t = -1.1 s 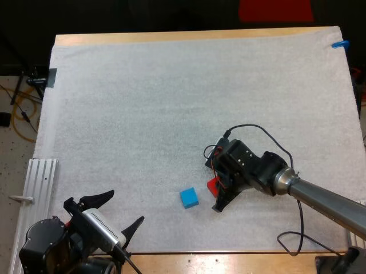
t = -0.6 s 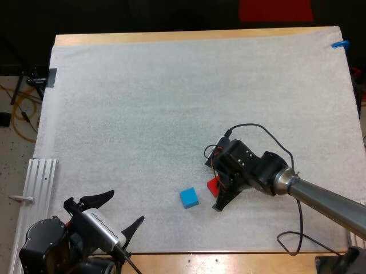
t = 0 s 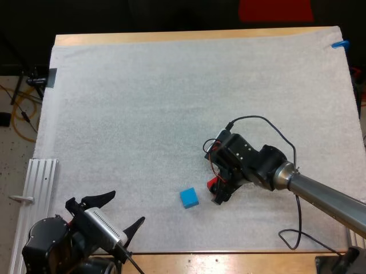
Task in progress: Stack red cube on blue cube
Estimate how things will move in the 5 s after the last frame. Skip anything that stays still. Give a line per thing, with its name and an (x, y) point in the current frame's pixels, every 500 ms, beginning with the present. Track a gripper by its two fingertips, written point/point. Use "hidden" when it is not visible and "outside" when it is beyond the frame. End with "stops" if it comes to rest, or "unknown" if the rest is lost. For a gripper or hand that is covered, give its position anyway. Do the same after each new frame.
red cube: (216, 187) (216, 187) (217, 186) (209, 188) (201, 190) (193, 192) (190, 194) stops
robot's left gripper: (114, 197)/(141, 218) (114, 197)/(141, 218) (114, 197)/(141, 218) (114, 197)/(141, 218) (114, 197)/(141, 218) (114, 197)/(141, 218) (114, 197)/(141, 218) (114, 197)/(141, 218) (114, 197)/(141, 218) (109, 184)/(138, 200) (84, 148)/(117, 153)
robot's right gripper: (215, 189)/(223, 161) (213, 192)/(222, 166) (215, 188)/(221, 175) (210, 175)/(213, 159) (192, 194)/(188, 178) (192, 198)/(188, 183) (190, 200)/(186, 185) (191, 202)/(185, 182) (189, 197)/(186, 175) (212, 145)/(221, 124) (321, 87)/(346, 76)

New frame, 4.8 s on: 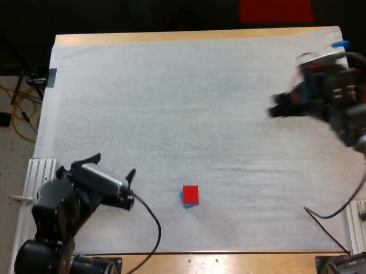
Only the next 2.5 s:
robot's left gripper: (101, 158)/(133, 169) (62, 146)/(99, 148) (53, 191)/(94, 195) (81, 212)/(116, 220) (89, 195)/(121, 202) (88, 193)/(121, 201)
robot's right gripper: (275, 98)/(294, 84) (348, 105)/outside (336, 174)/(365, 164) (332, 190)/(361, 181) (328, 193)/(355, 183) (328, 193)/(355, 184)

